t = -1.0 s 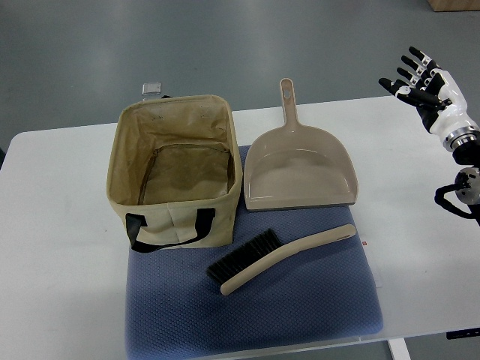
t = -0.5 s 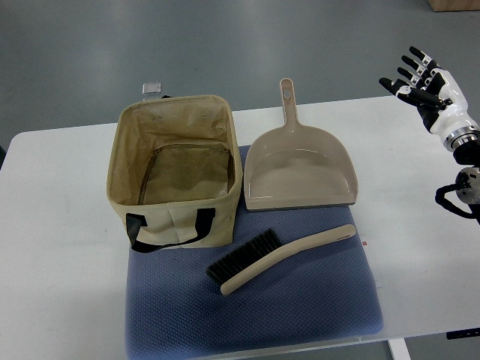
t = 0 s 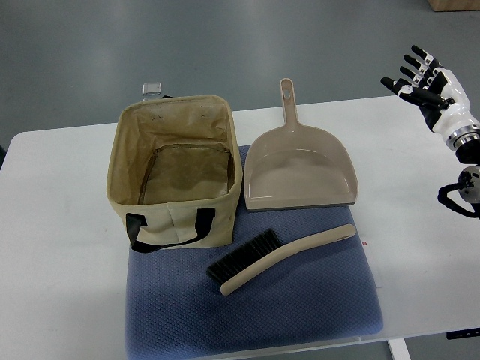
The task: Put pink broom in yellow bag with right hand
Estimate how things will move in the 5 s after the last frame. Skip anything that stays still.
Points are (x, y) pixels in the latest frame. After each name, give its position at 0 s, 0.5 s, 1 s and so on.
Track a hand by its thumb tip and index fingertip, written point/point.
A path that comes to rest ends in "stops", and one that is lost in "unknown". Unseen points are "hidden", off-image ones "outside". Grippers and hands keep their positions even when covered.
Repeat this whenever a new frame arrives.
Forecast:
pink hand broom with black bristles: (275, 257) (275, 257) (275, 257) (275, 257) (275, 257) (275, 257) (275, 258) (290, 231) (327, 161) (341, 101) (240, 91)
white and black robot hand: (383, 80)/(413, 47) (382, 78)/(413, 46) (359, 100)/(379, 54) (324, 176)/(312, 117) (316, 255)/(277, 206) (311, 257)/(283, 234) (309, 252)/(290, 238) (325, 222)/(311, 212) (366, 152)/(353, 141) (384, 90)/(372, 79) (284, 70)/(272, 60)

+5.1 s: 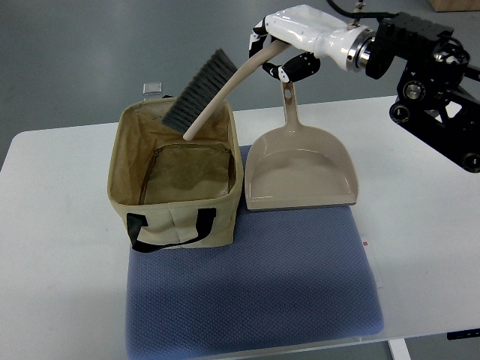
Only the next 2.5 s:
pink hand broom with black bristles: (220, 88) (207, 155) (201, 155) (197, 155) stops
white and black robot hand: (264, 66)/(251, 56) (241, 107)/(205, 68) (281, 88)/(274, 32) (317, 77)/(336, 12) (332, 96)/(362, 50) (331, 103)/(362, 73)

